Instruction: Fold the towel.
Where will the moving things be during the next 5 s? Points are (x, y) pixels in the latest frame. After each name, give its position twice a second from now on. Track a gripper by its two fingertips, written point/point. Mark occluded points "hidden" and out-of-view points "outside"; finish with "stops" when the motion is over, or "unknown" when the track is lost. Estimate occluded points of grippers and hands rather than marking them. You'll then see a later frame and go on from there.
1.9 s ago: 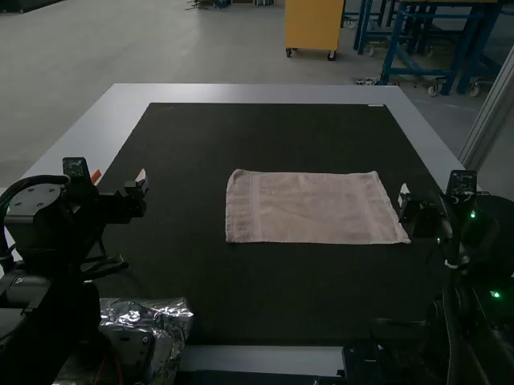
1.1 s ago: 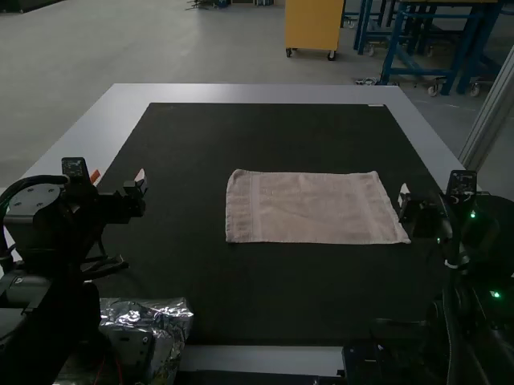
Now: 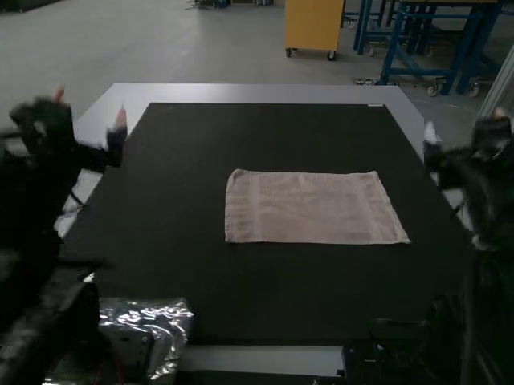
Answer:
robot's left gripper: (63, 98)/(121, 114) (161, 143)/(194, 149) (202, 173)/(231, 177) (209, 173)/(237, 176) (210, 179)/(237, 184) (210, 179)/(237, 185) (212, 180)/(238, 186) (230, 184)/(230, 184) (229, 179)/(229, 179) (226, 175)/(226, 175) (221, 184)/(221, 184)
robot's right gripper: (435, 130)/(498, 116) (401, 146)/(444, 142) (382, 178)/(418, 179) (377, 183)/(411, 183) (370, 184)/(401, 184) (367, 179)/(396, 180) (362, 184)/(391, 184) (372, 184)/(372, 184) (374, 168)/(374, 168) (386, 172)/(386, 172) (393, 181)/(393, 181)

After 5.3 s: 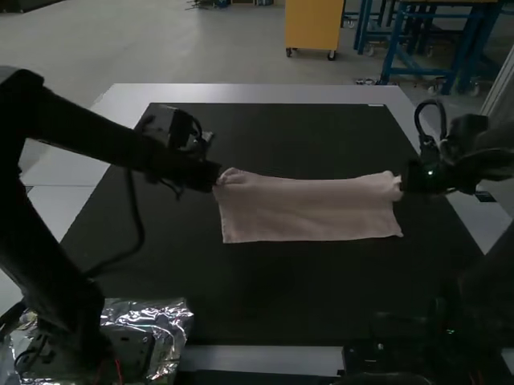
pink towel: (309, 208) (309, 221) (309, 223) (308, 225) (308, 225) (311, 224) (330, 223) (330, 223) (330, 224) (331, 223) (336, 219)
robot's left gripper: (217, 182)/(217, 182) (216, 202)/(216, 202) (200, 213)/(229, 222) (197, 205)/(227, 211) (195, 198)/(225, 204) (196, 195)/(226, 201) (199, 184)/(229, 190) stops
robot's right gripper: (397, 182)/(397, 182) (400, 204)/(400, 204) (387, 217)/(419, 220) (386, 212)/(419, 212) (379, 222)/(409, 222) (385, 224)/(385, 224) (412, 210)/(412, 210) (400, 210)/(430, 212) (396, 216)/(427, 217) (406, 218)/(406, 218) (415, 197)/(416, 197)

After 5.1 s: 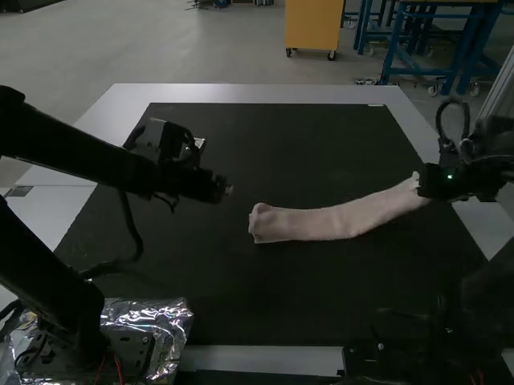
pink towel: (337, 218) (322, 218) (308, 219) (297, 220) (292, 222) stops
robot's left gripper: (199, 183)/(229, 189) (199, 179)/(230, 185) (193, 175)/(224, 179) (187, 171)/(219, 175) (187, 170)/(218, 173) (187, 170)/(218, 173) (185, 169)/(216, 173) (184, 169)/(215, 173) (174, 130)/(207, 133) (105, 54)/(151, 58) outside/(57, 38)
robot's right gripper: (415, 188)/(416, 188) (349, 183)/(349, 183) (309, 194)/(310, 194) (286, 195)/(287, 195) (256, 201)/(276, 197) (277, 196)/(277, 196) (282, 222)/(282, 222) (279, 222)/(279, 222) (321, 82)/(352, 79) (432, 23)/(483, 23) (501, 35)/outside

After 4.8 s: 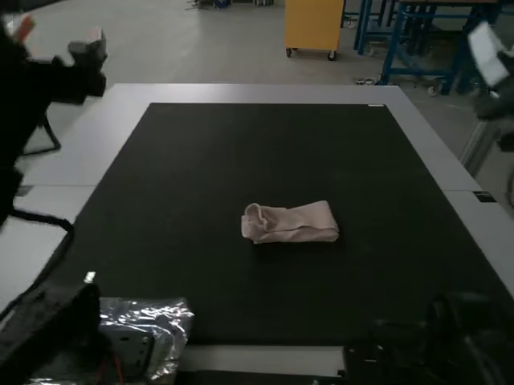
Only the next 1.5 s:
robot's left gripper: (31, 27)/(95, 31) (10, 67)/(81, 73) (86, 137)/(136, 144) (105, 176)/(147, 174)
robot's right gripper: (484, 36)/outside (480, 60)/outside (415, 151)/(467, 147) (410, 189)/(457, 189)

